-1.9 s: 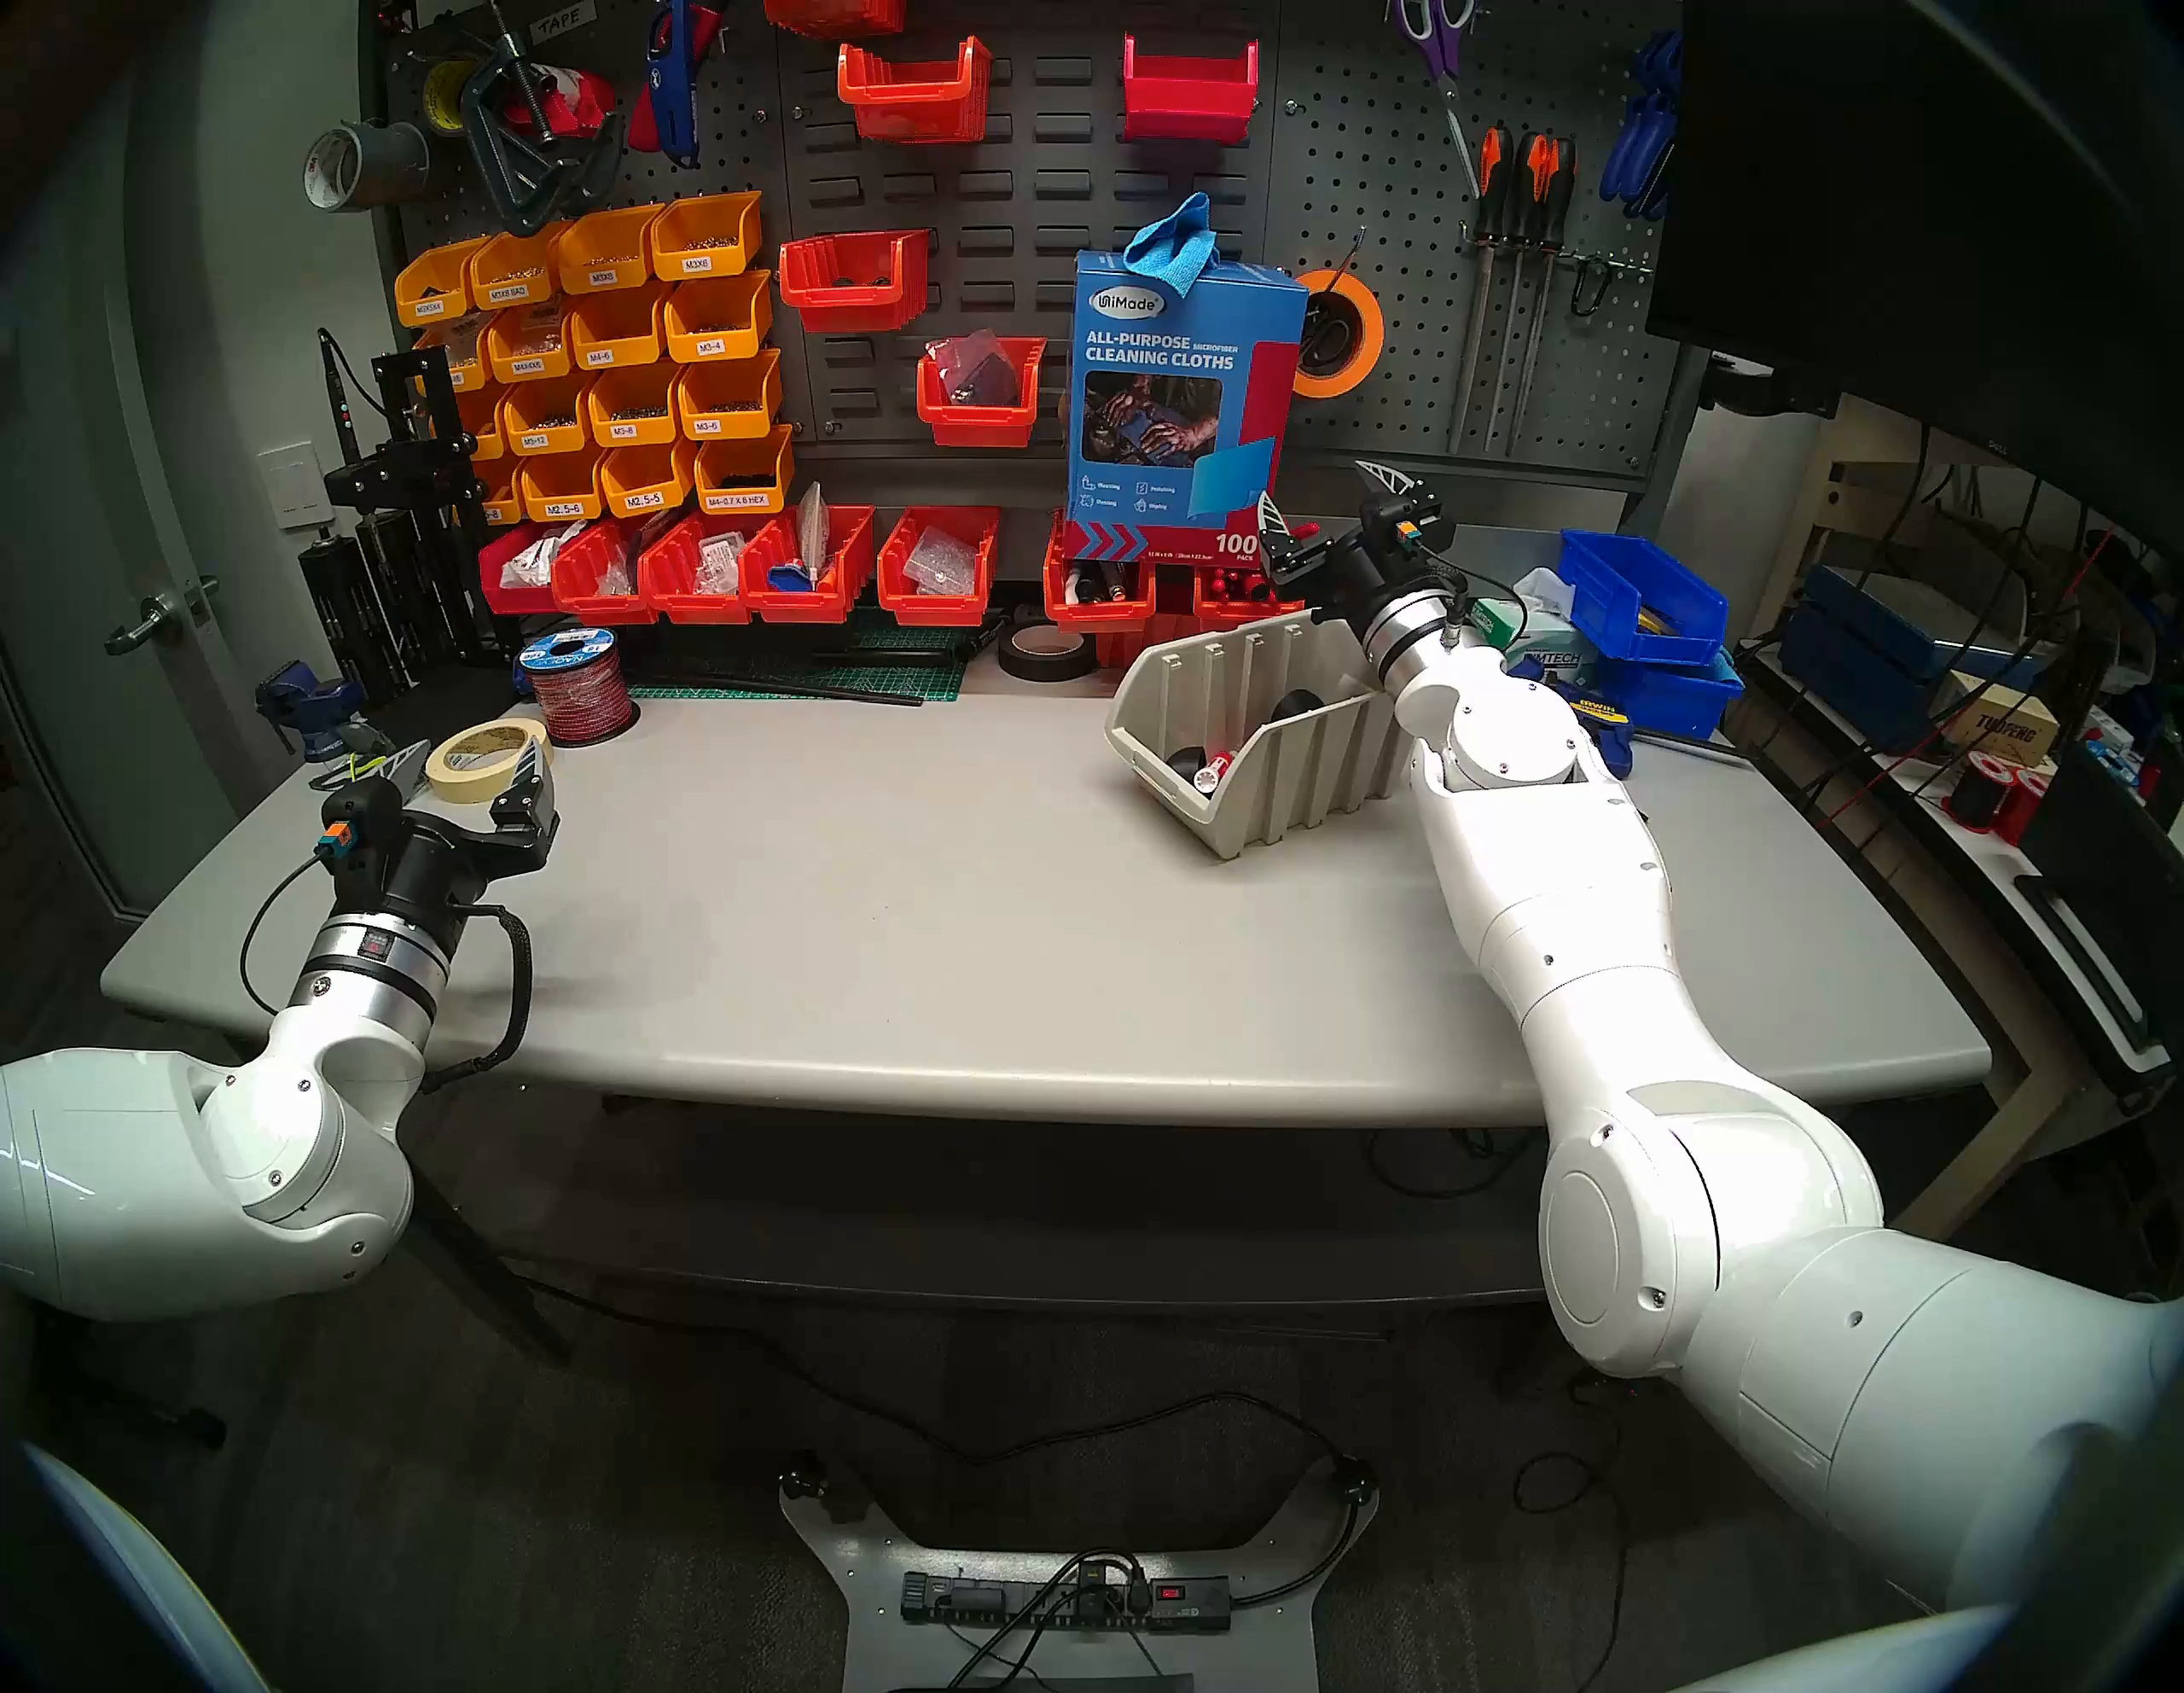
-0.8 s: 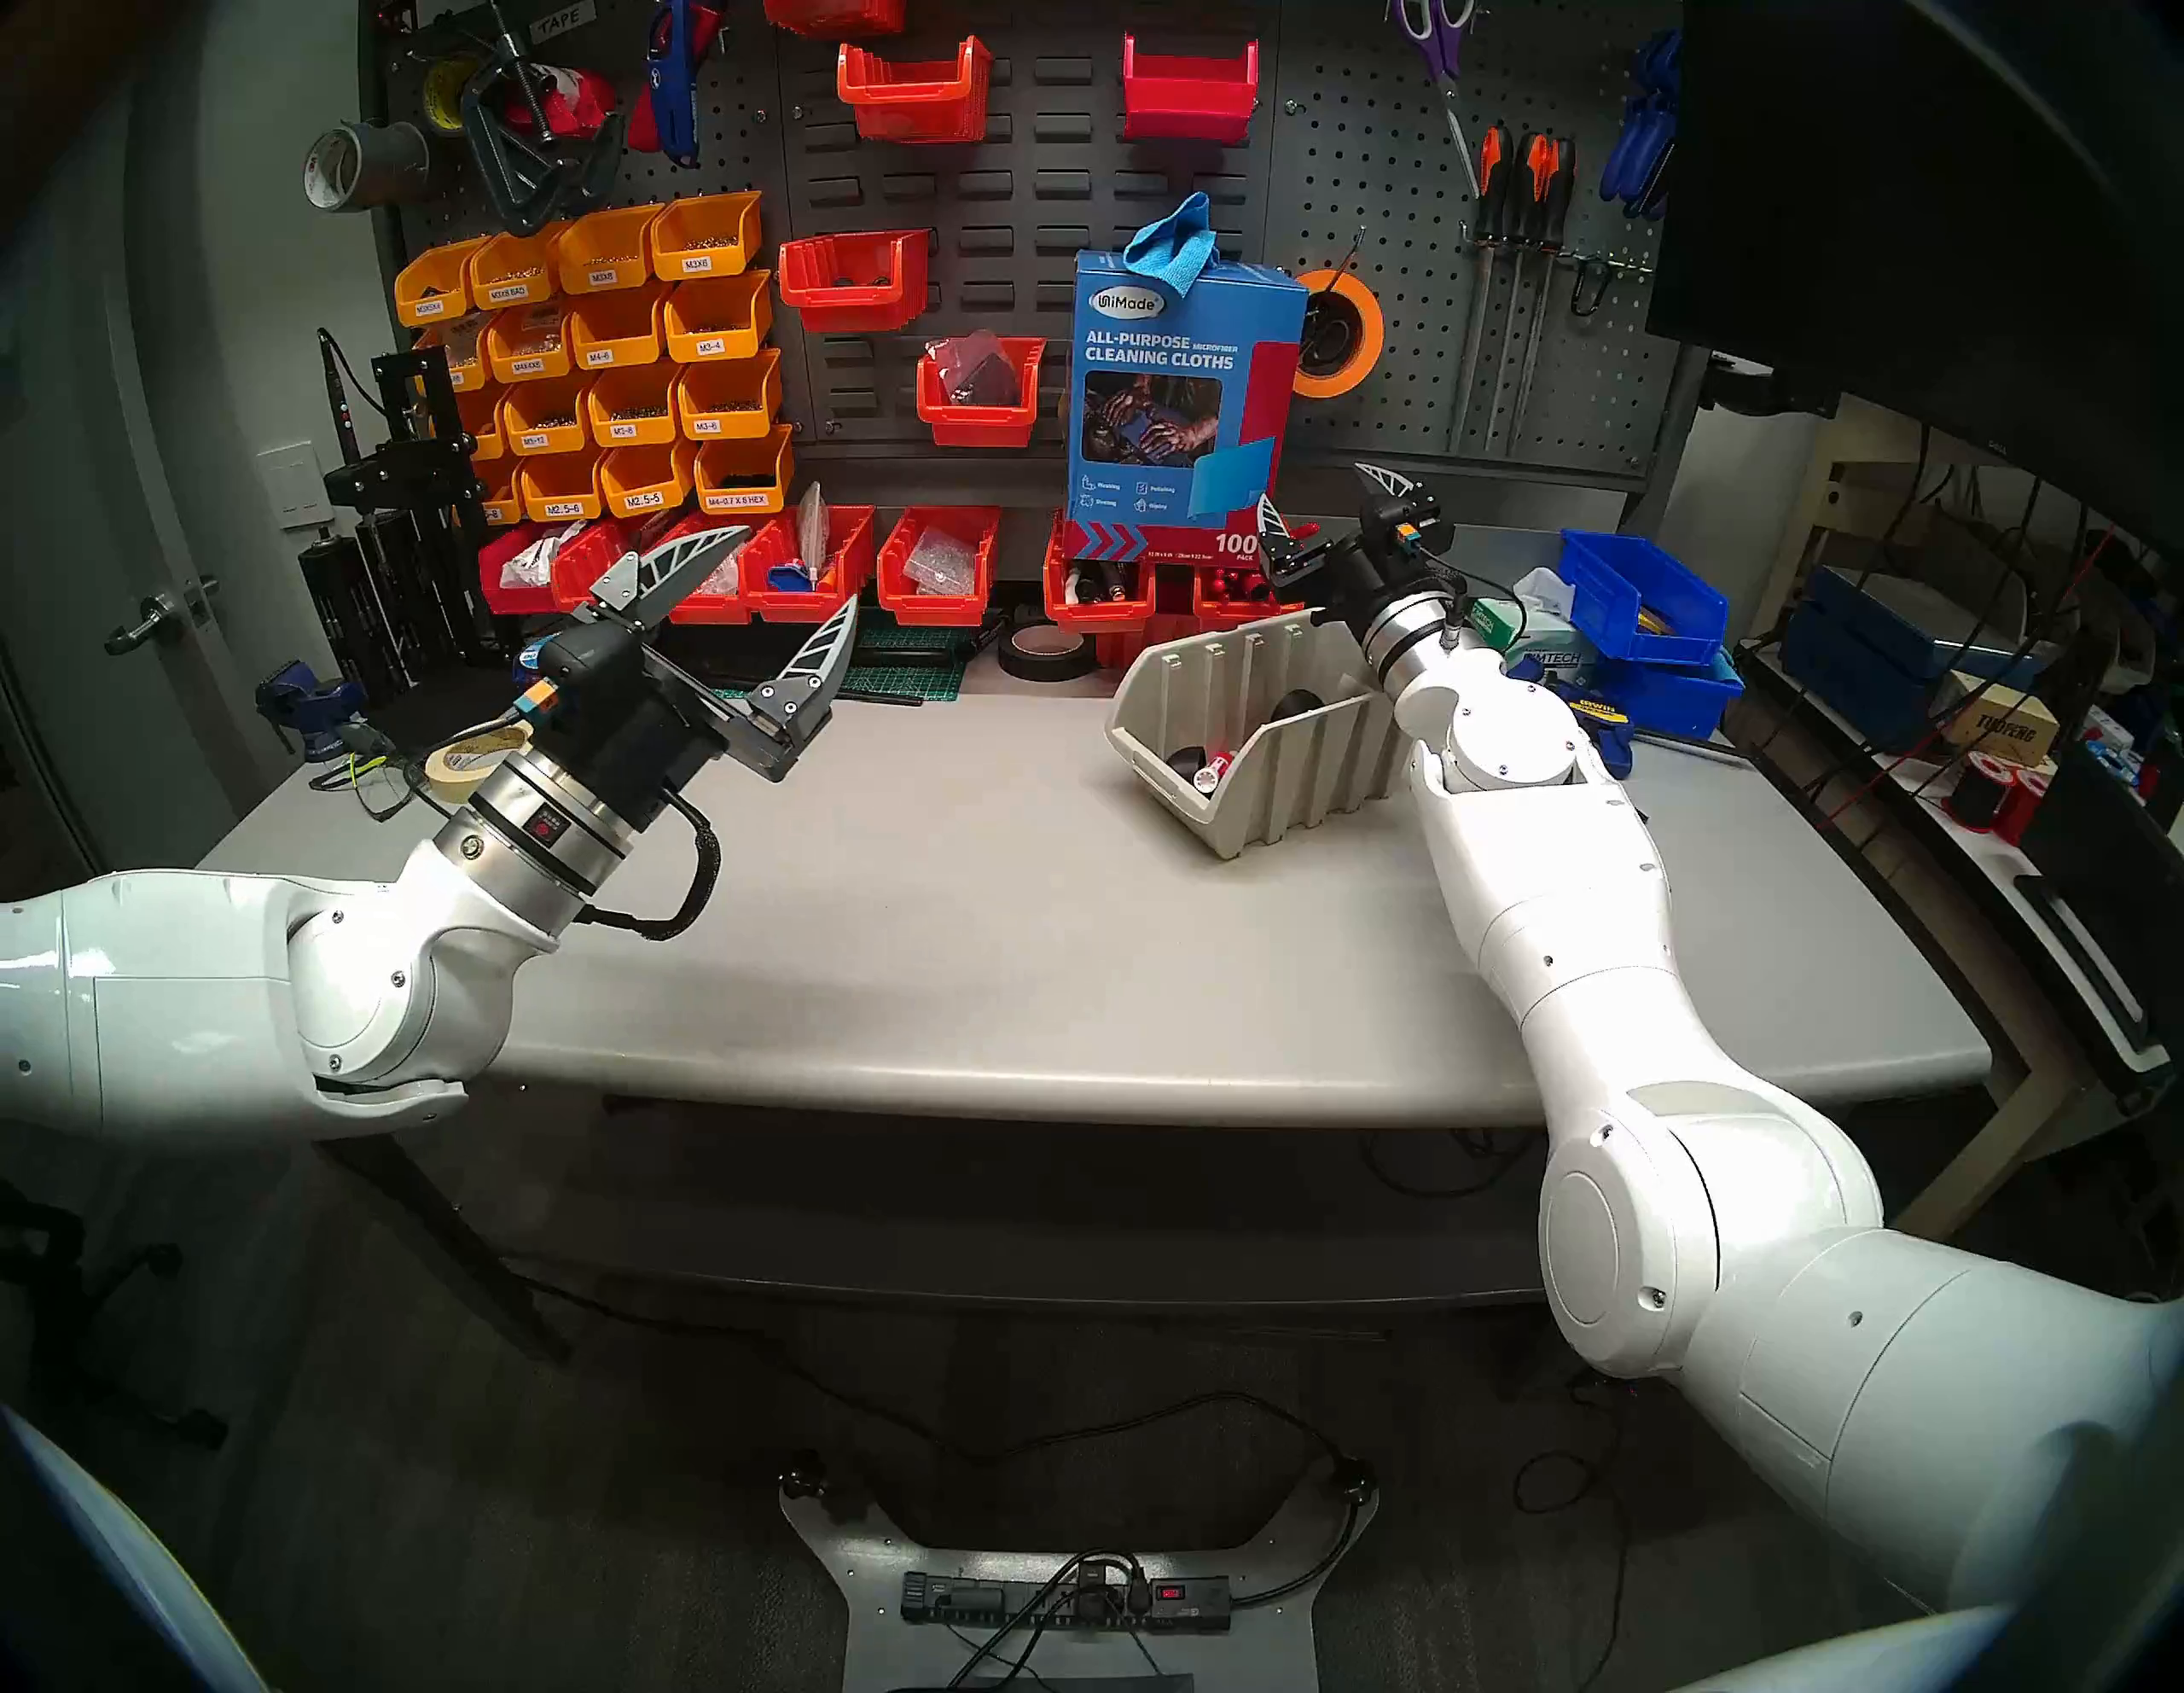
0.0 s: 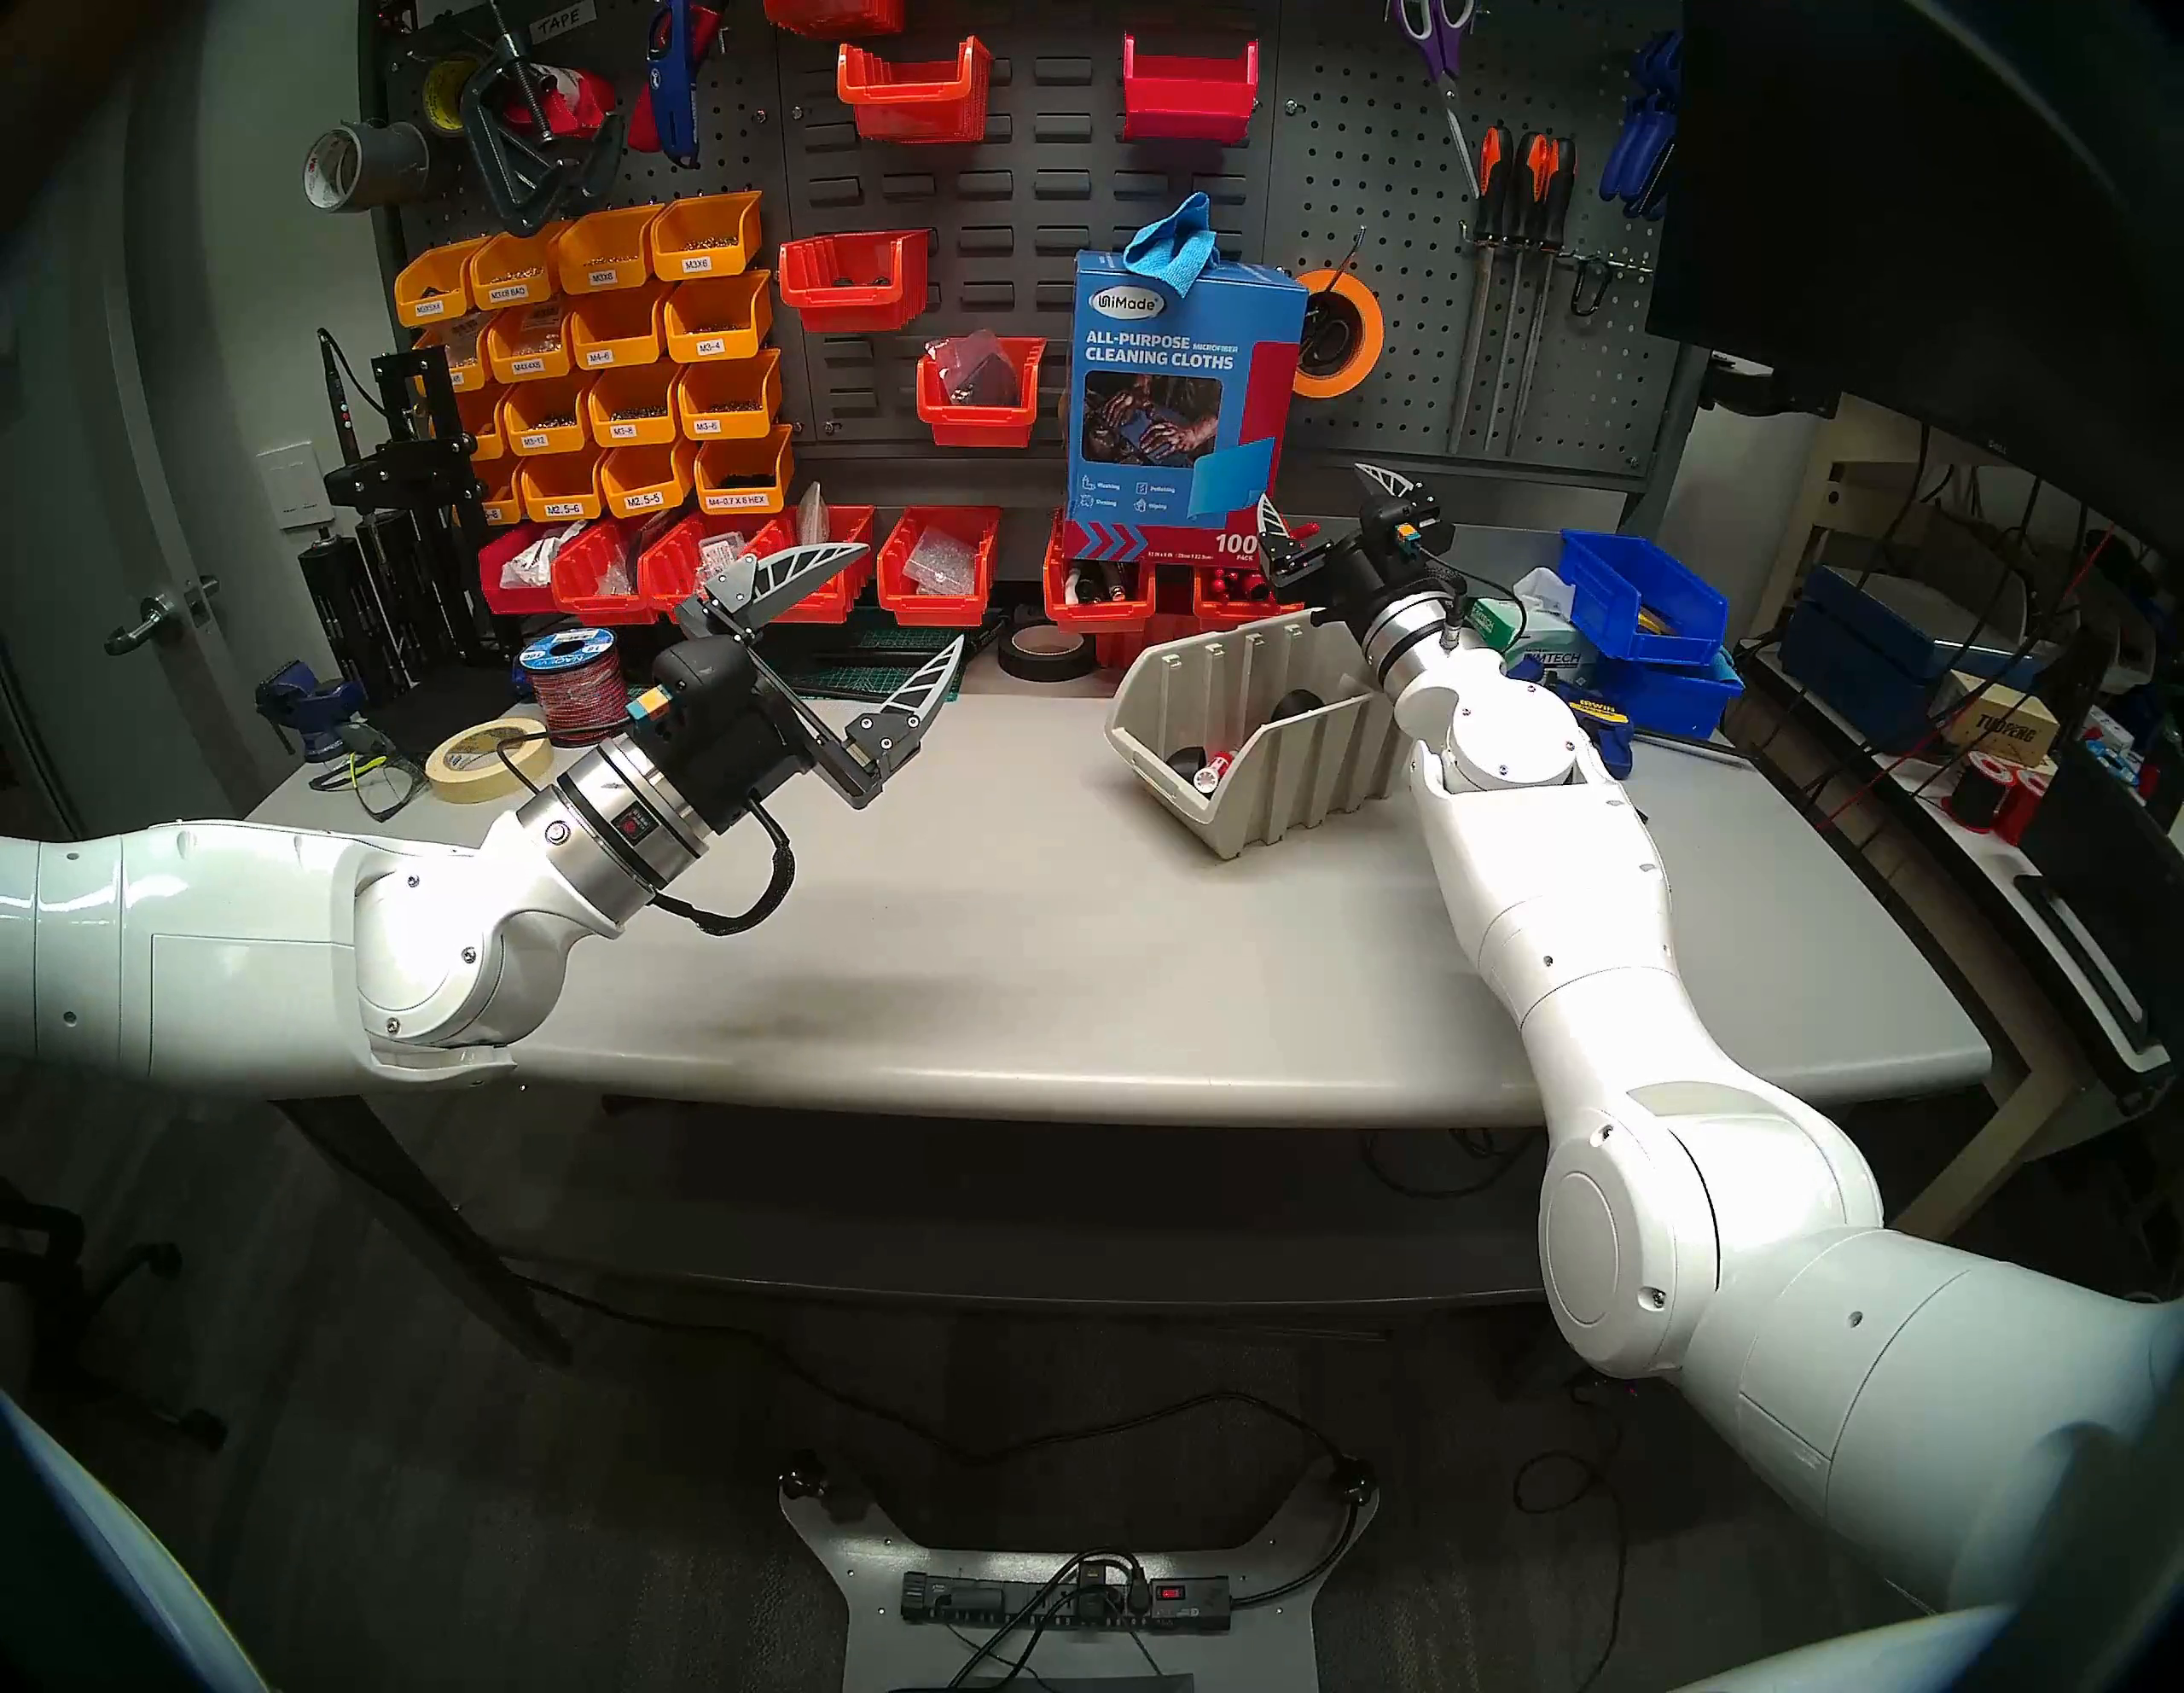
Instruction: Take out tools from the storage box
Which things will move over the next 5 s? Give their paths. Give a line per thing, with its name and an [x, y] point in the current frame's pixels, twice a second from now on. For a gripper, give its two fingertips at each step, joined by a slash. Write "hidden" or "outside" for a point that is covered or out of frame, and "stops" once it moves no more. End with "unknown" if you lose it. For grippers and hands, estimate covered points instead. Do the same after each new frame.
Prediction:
red marker: [1215, 768] [1215, 768] [1215, 768] [1215, 768] [1215, 768] [1215, 768] [1215, 768] [1215, 768] [1215, 768] [1228, 771] [1249, 806]
robot's left gripper: [812, 581]/[905, 673] [813, 639]/[904, 719] [876, 674]/[949, 758] [910, 678]/[969, 764] [957, 661]/[1013, 746] [1005, 627]/[1066, 702] [1049, 638]/[1113, 693] [1104, 681]/[1161, 719] [1099, 697]/[1151, 723] [1117, 716]/[1118, 717] [1117, 761]/[1118, 762]

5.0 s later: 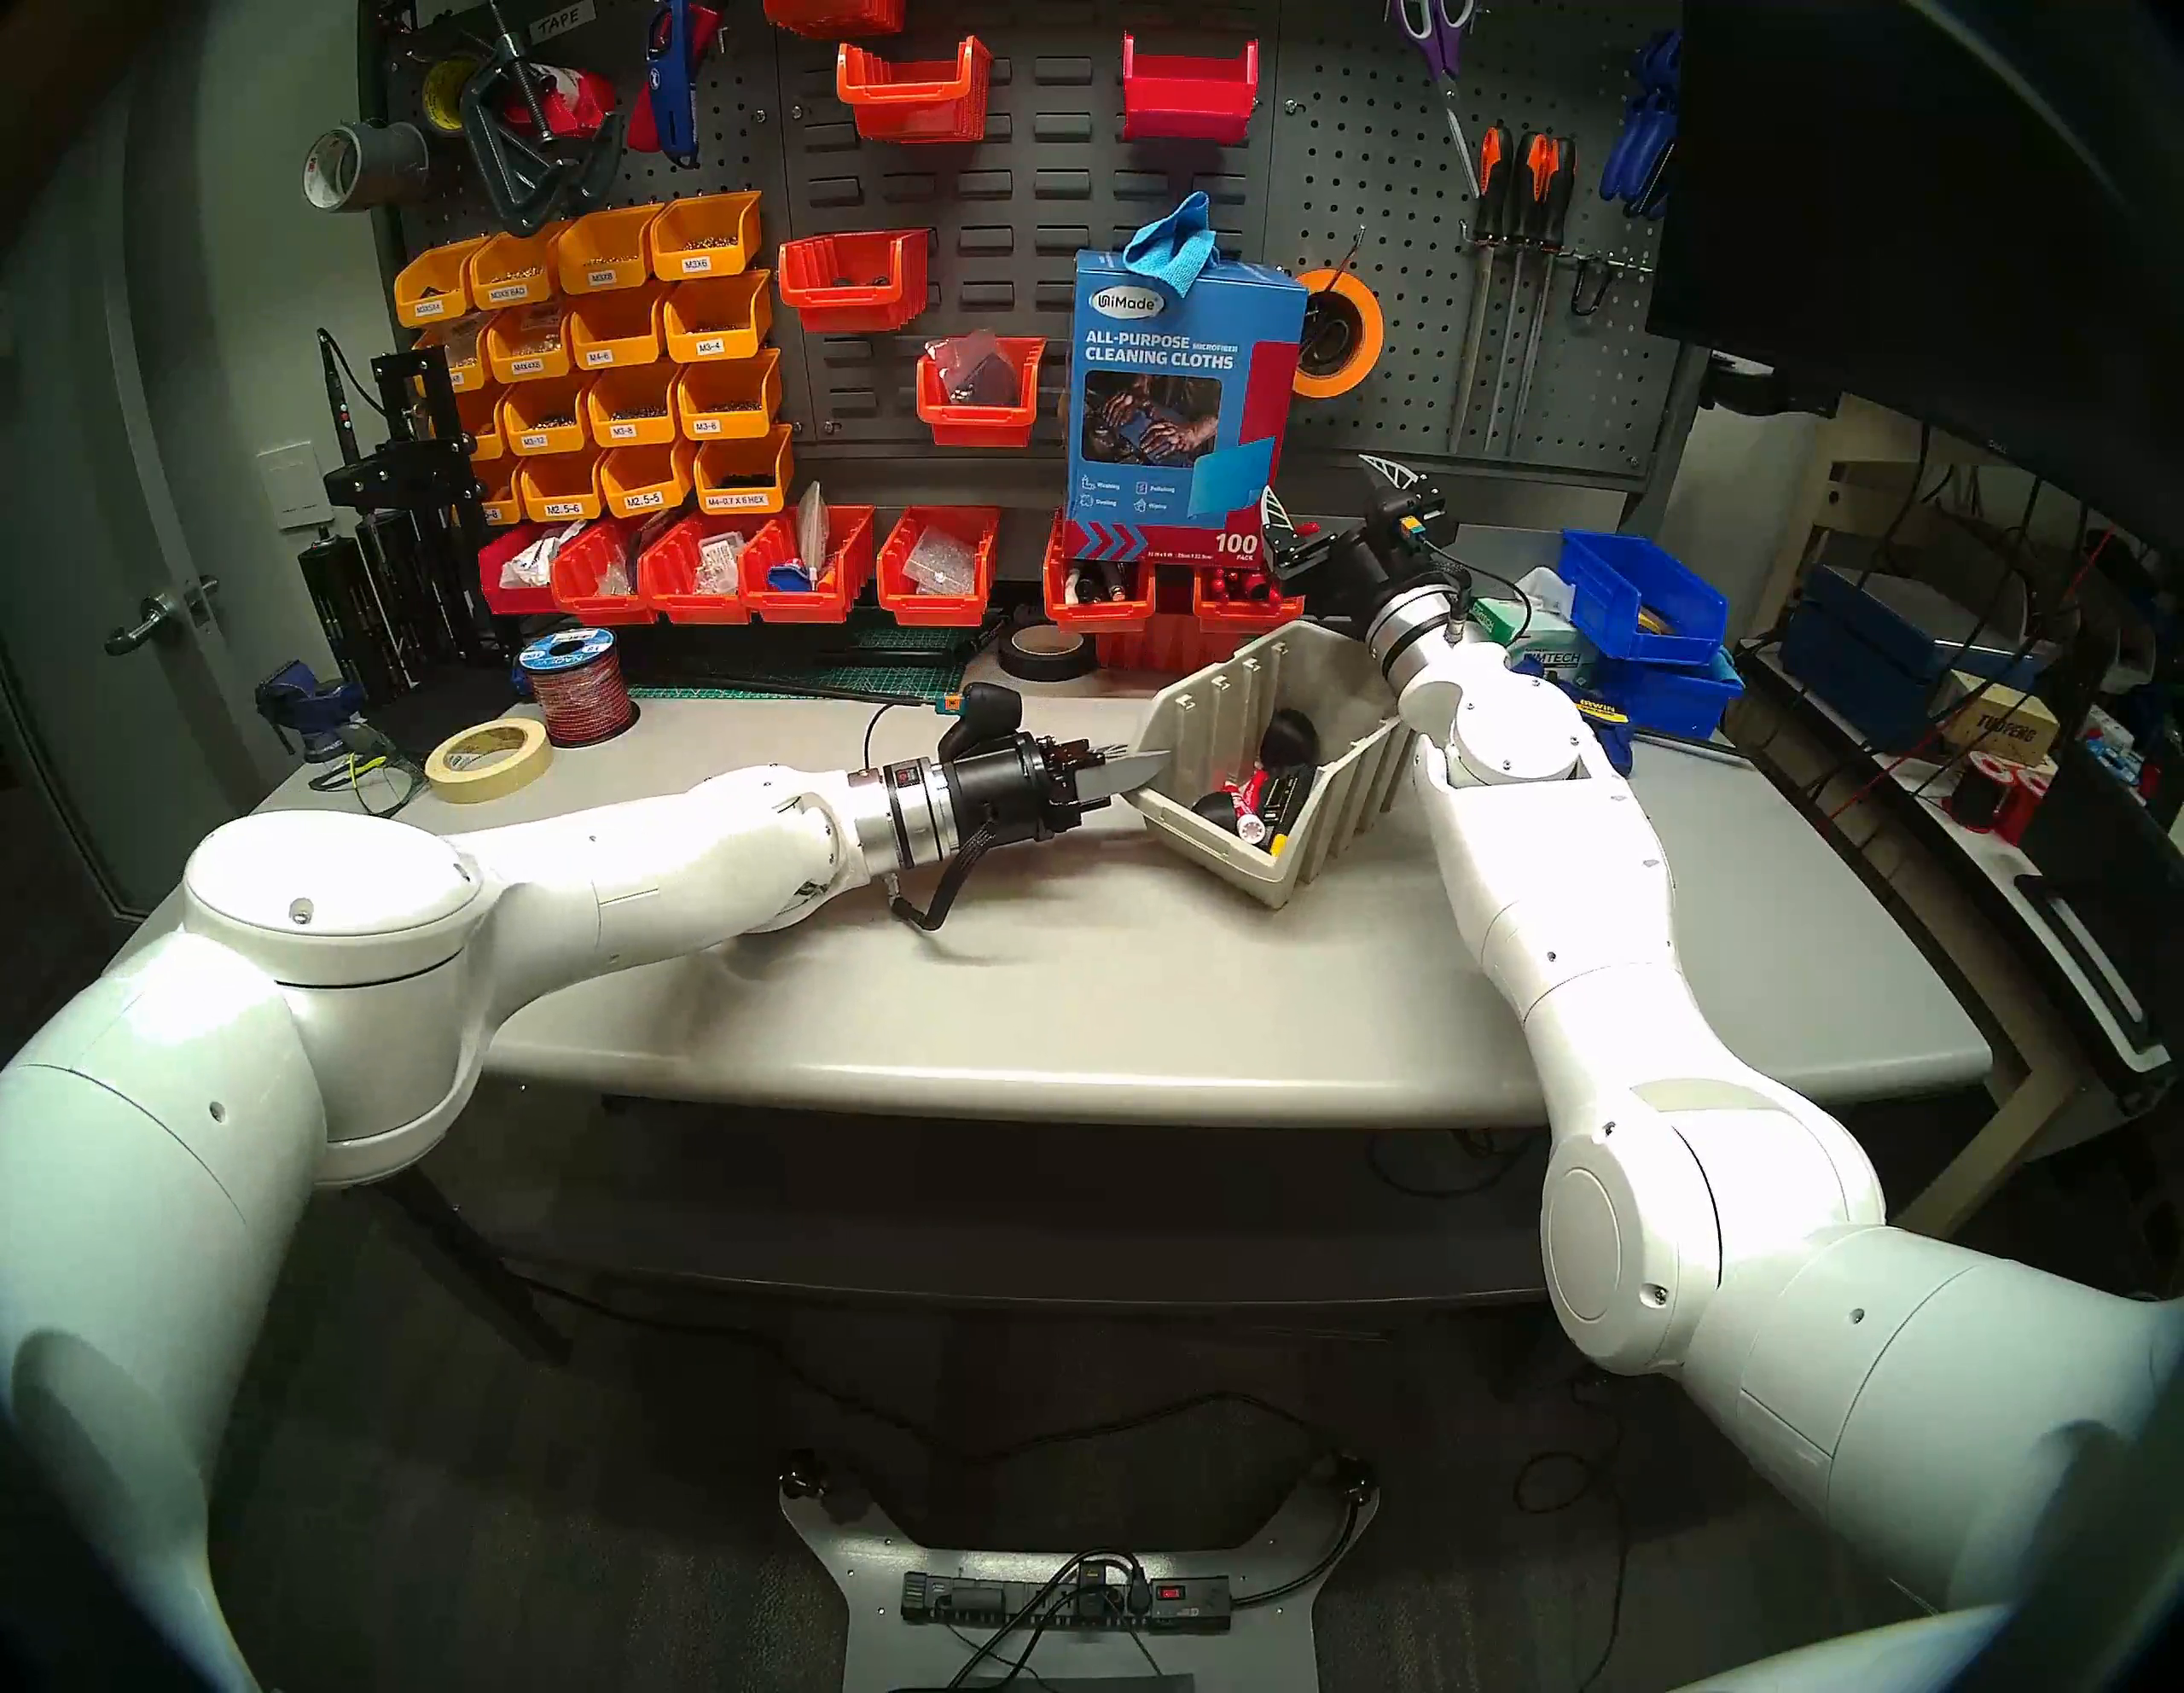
grey storage bin: [1273, 758] [1228, 779] [1160, 764] [1063, 737] [986, 732] [953, 735] [960, 745] [981, 766] stops
red marker: [1249, 806] [1188, 829] [1102, 810] [1013, 780] [960, 779] [941, 788] [956, 803] [978, 827] [986, 842] stops
robot's left gripper: [1117, 761]/[1118, 762] [1051, 785]/[1052, 787] [983, 730]/[984, 731] [868, 701]/[870, 702] [813, 742]/[815, 743] [795, 778]/[798, 778] [832, 806]/[836, 805] [844, 854]/[874, 853] [774, 860]/[876, 866] [748, 855]/[867, 857] [703, 733]/[825, 719]

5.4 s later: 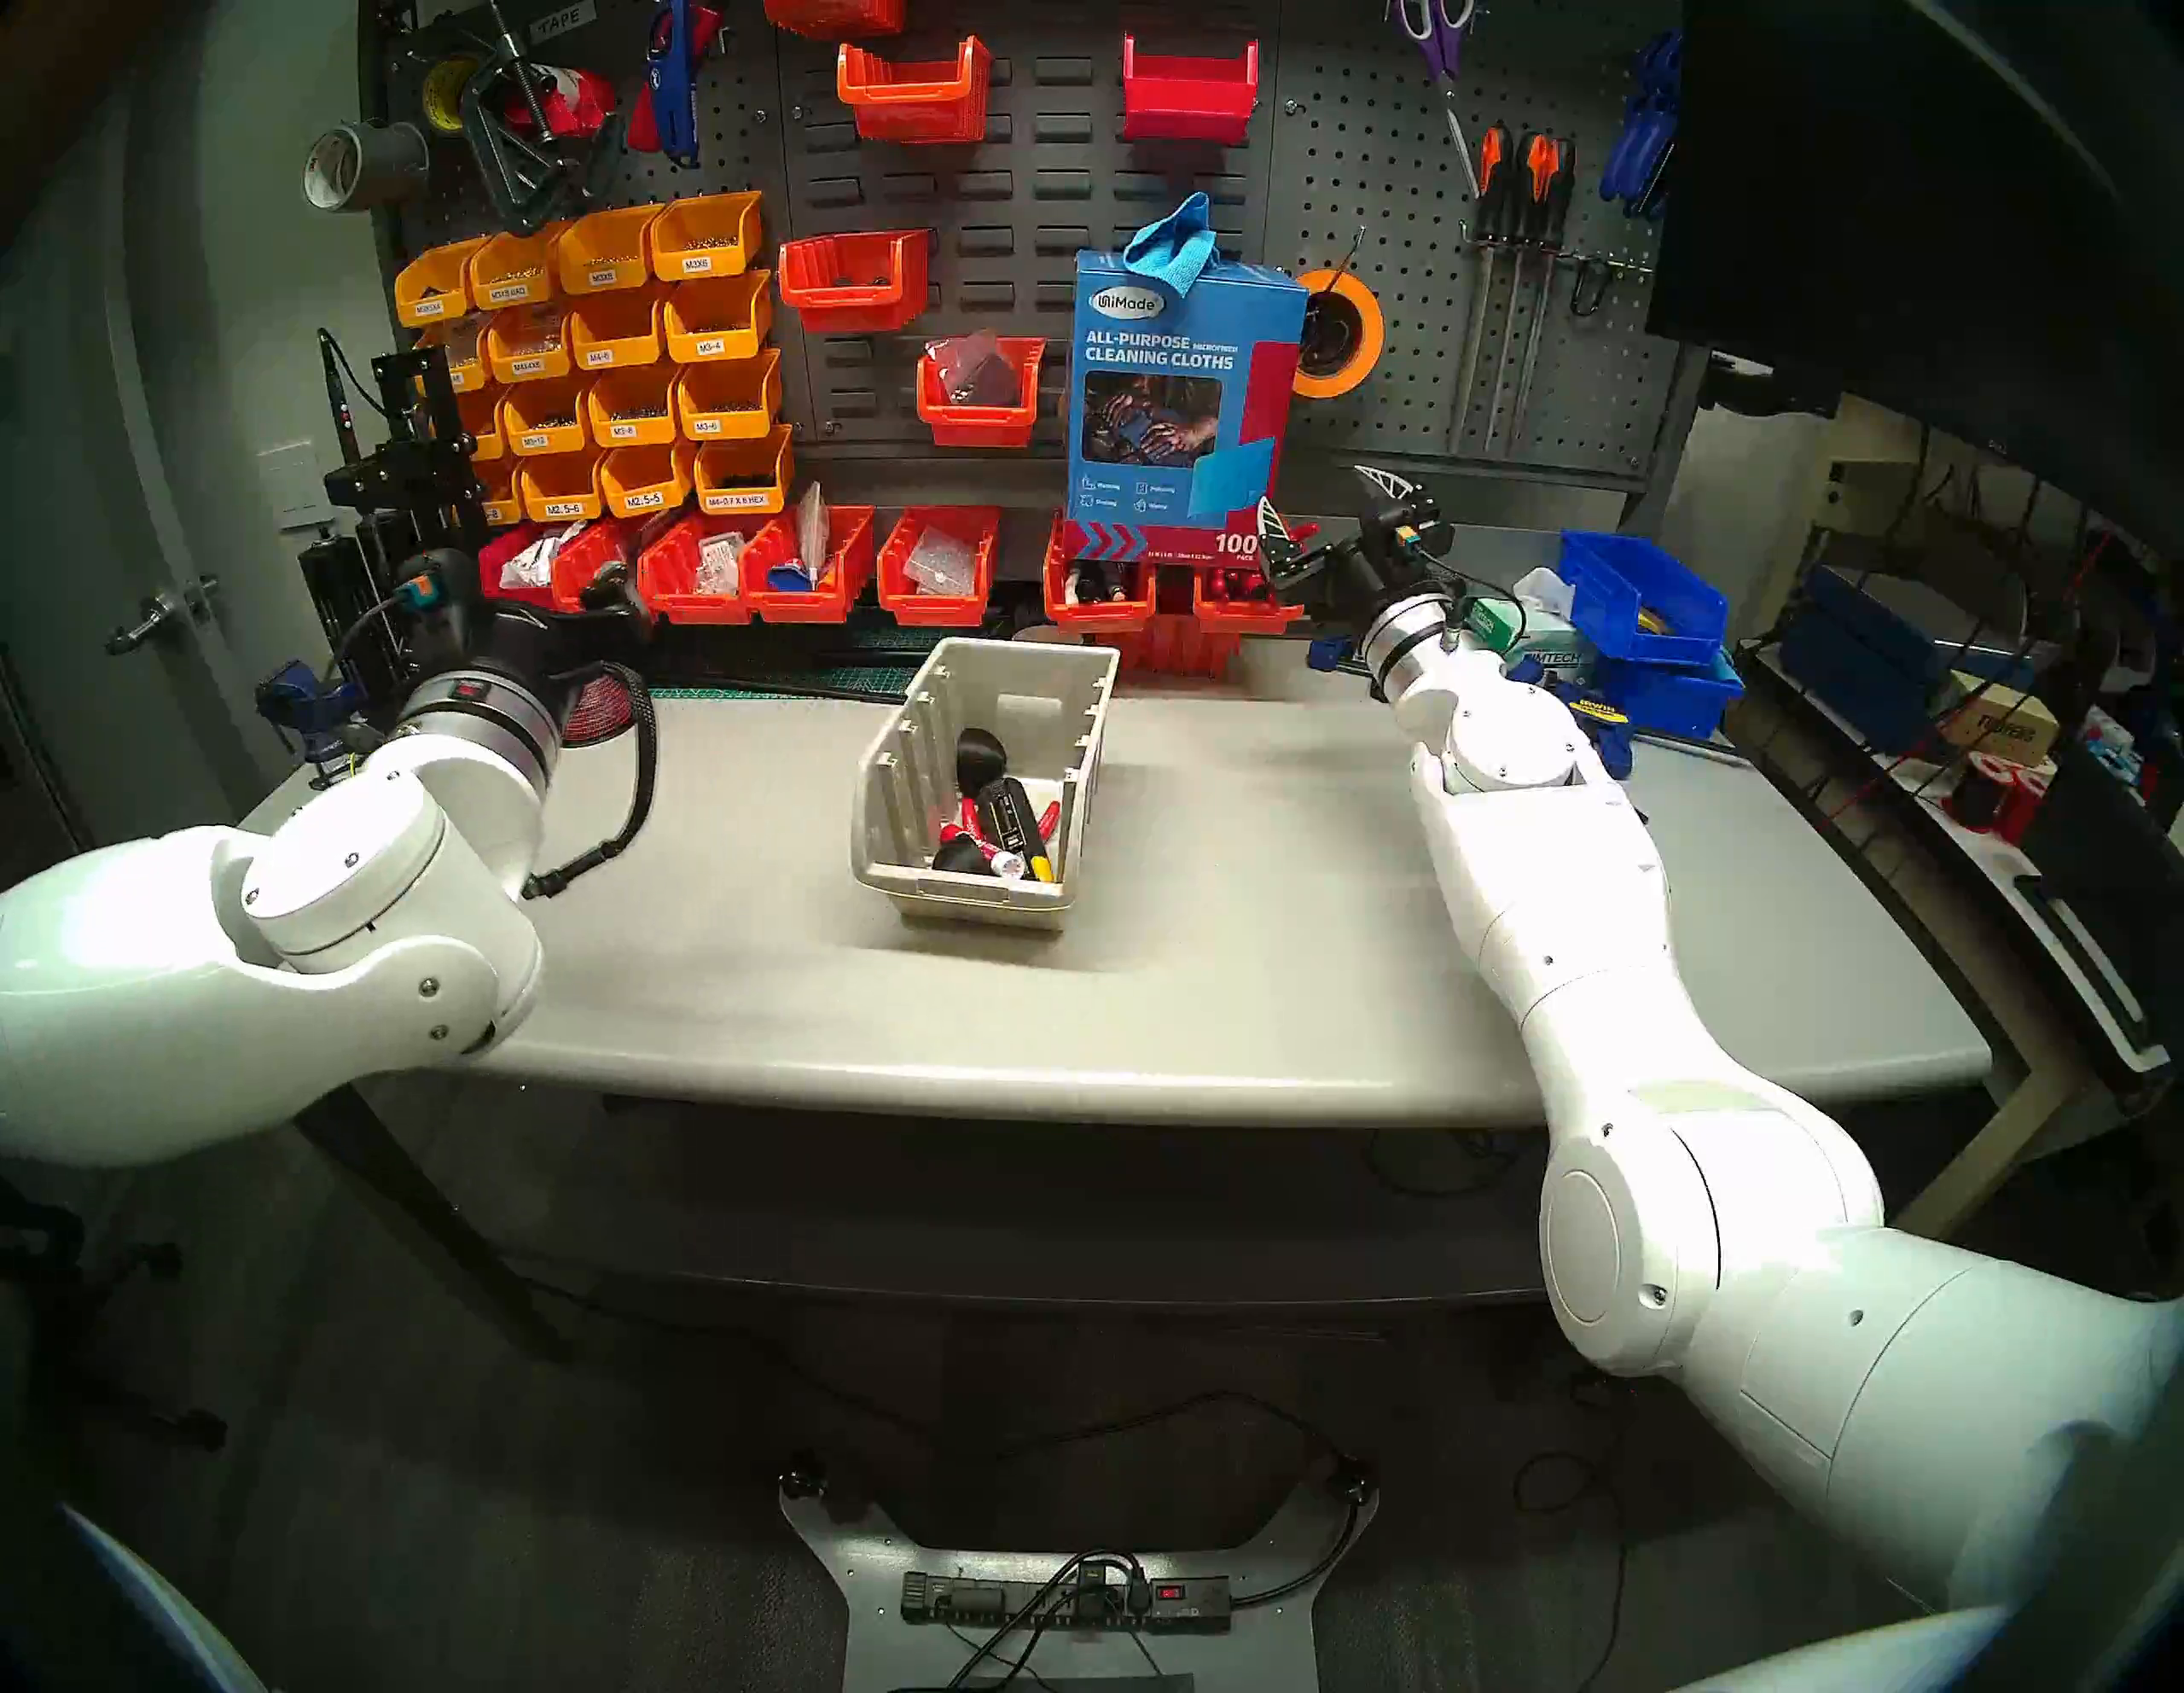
robot's left gripper: [447, 621]/[565, 580] [305, 692]/[416, 646] [298, 682]/[407, 635] stops
robot's right gripper: [1379, 498]/[1290, 526] [1379, 496]/[1290, 525] [1371, 459]/[1282, 488] [1245, 387]/[1161, 420] [1241, 412]/[1159, 443] [1274, 451]/[1187, 487] [1362, 498]/[1274, 537] [1356, 447]/[1271, 499] [1232, 422]/[1162, 475] [1148, 455]/[1090, 510] [1158, 446]/[1104, 503]

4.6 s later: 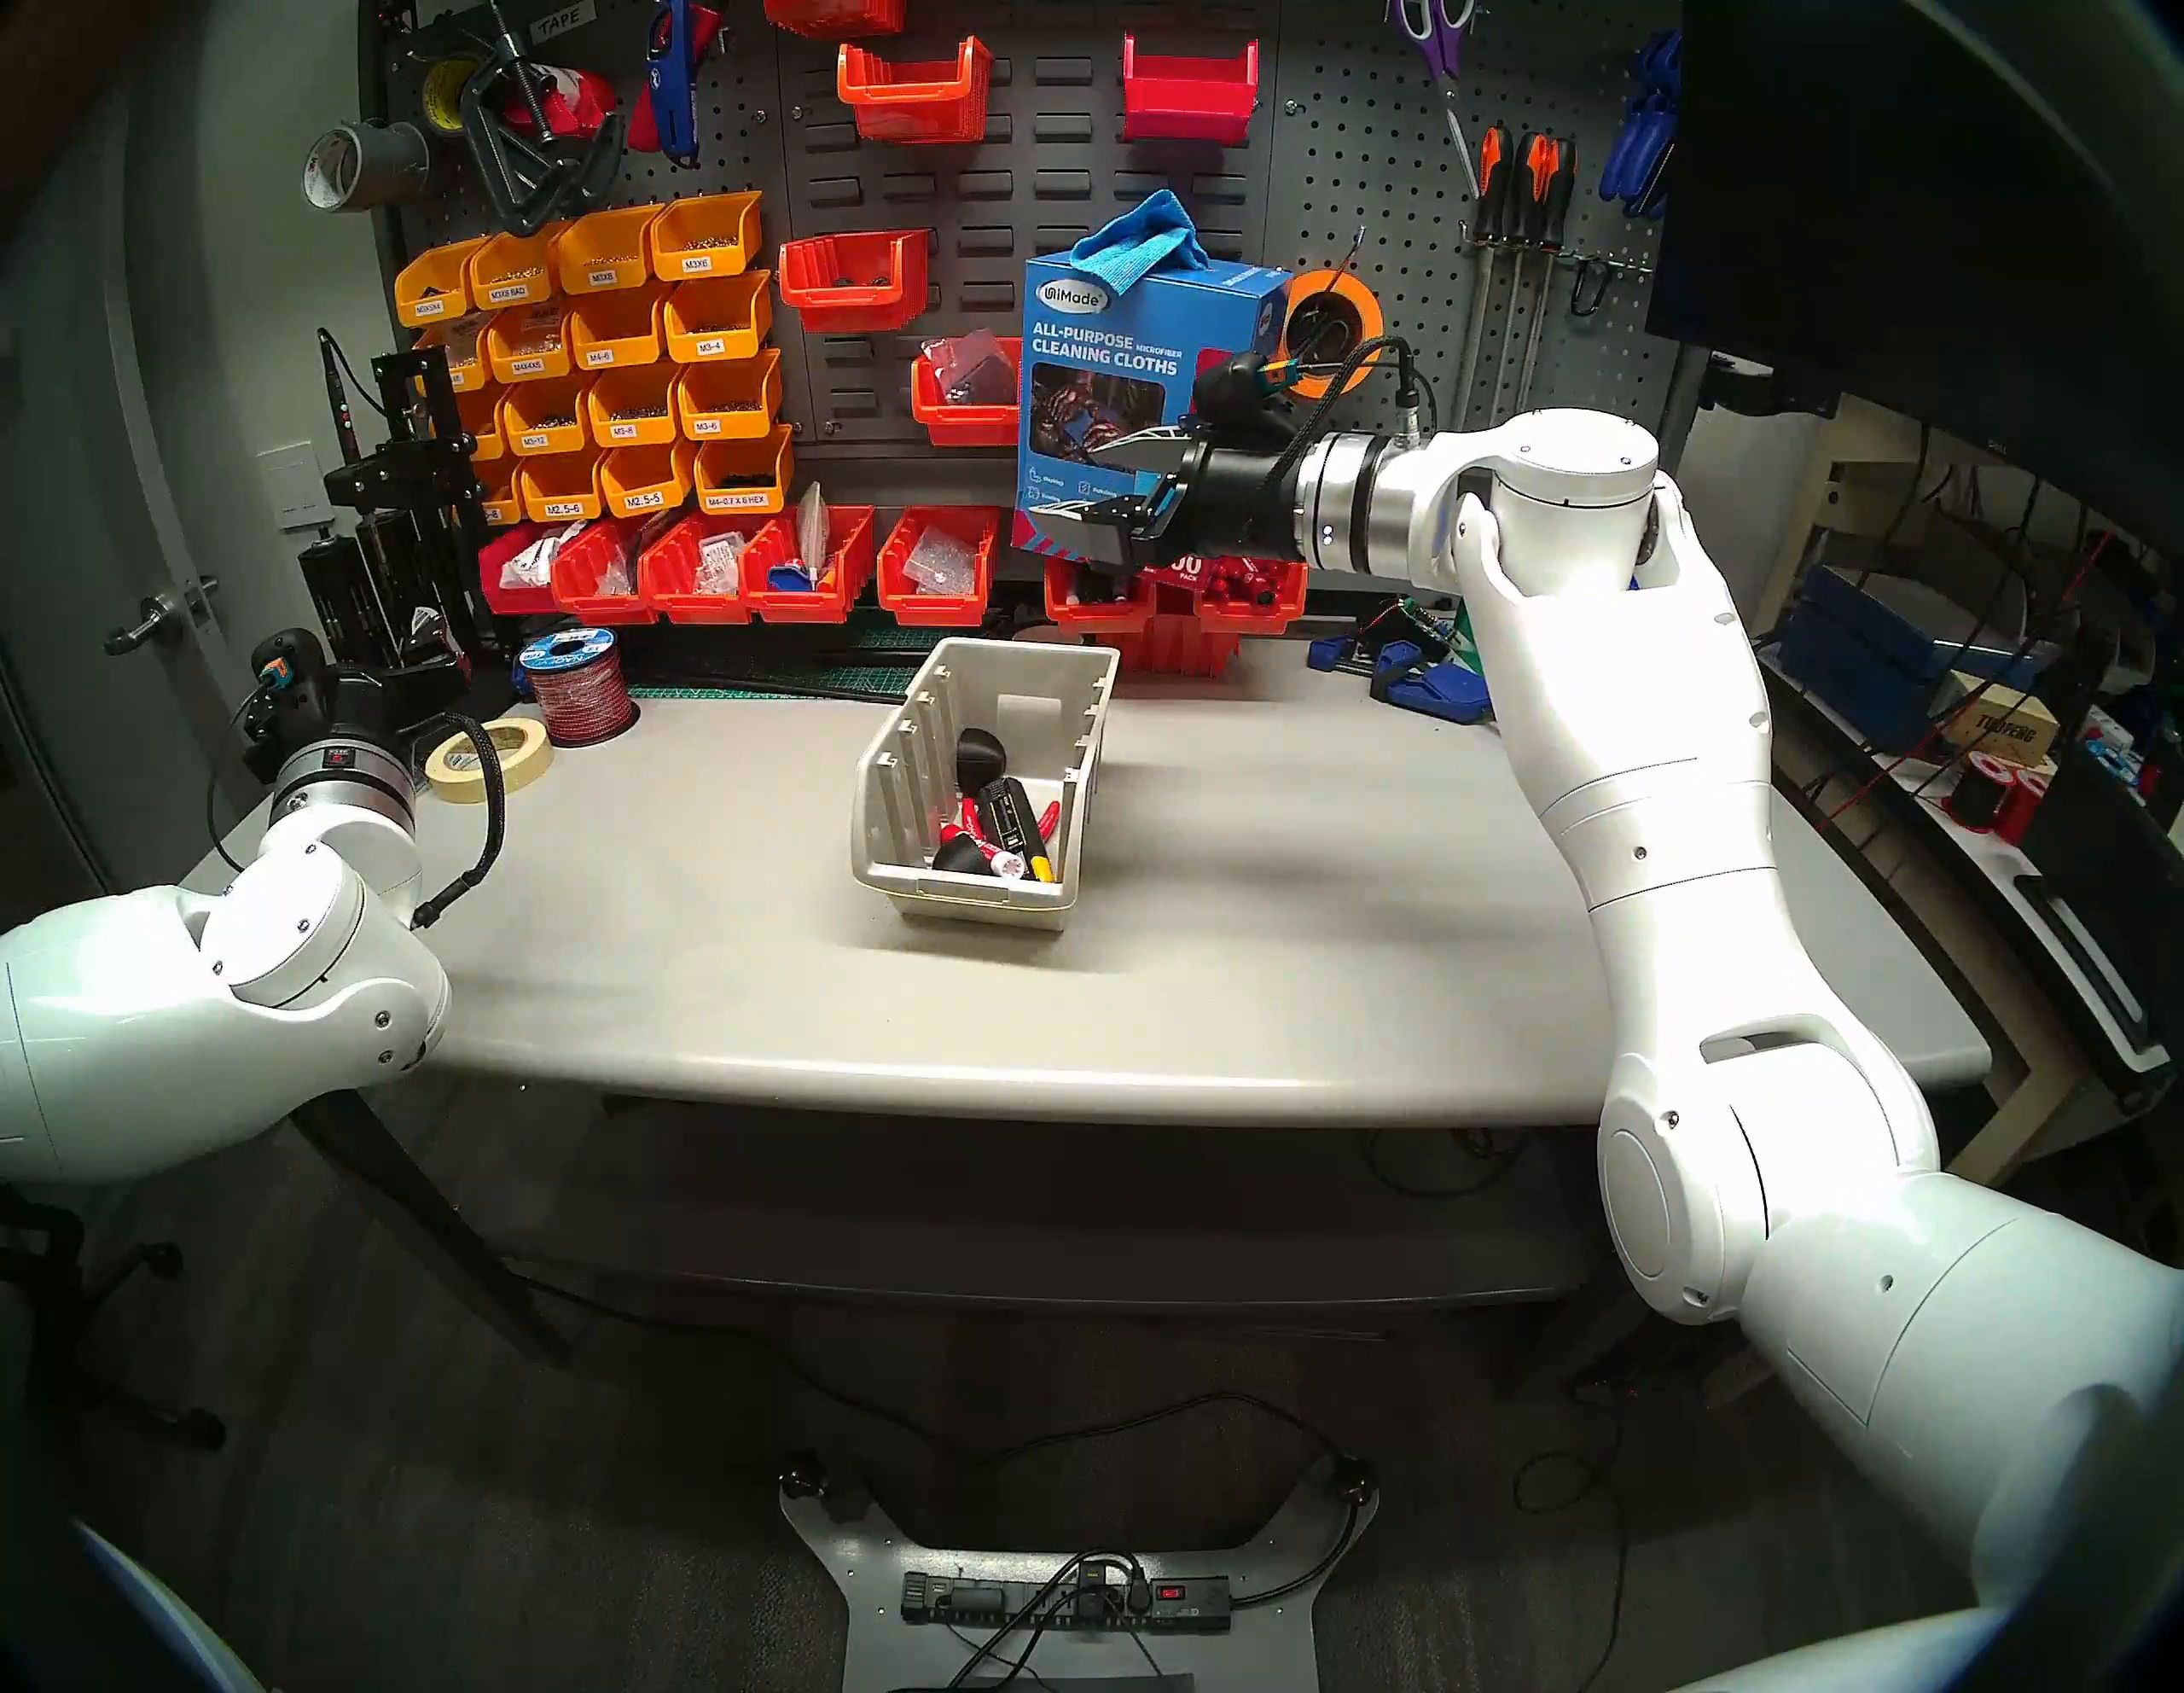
robot's right gripper: [1150, 458]/[1094, 513] [1158, 443]/[1105, 501] [1139, 534]/[1102, 582] [1097, 606]/[1068, 649] [1043, 637]/[1006, 682] [997, 624]/[951, 672] [967, 610]/[910, 655] [972, 615]/[907, 654] [955, 628]/[892, 664] [977, 695]/[924, 739] [1013, 760]/[970, 816]

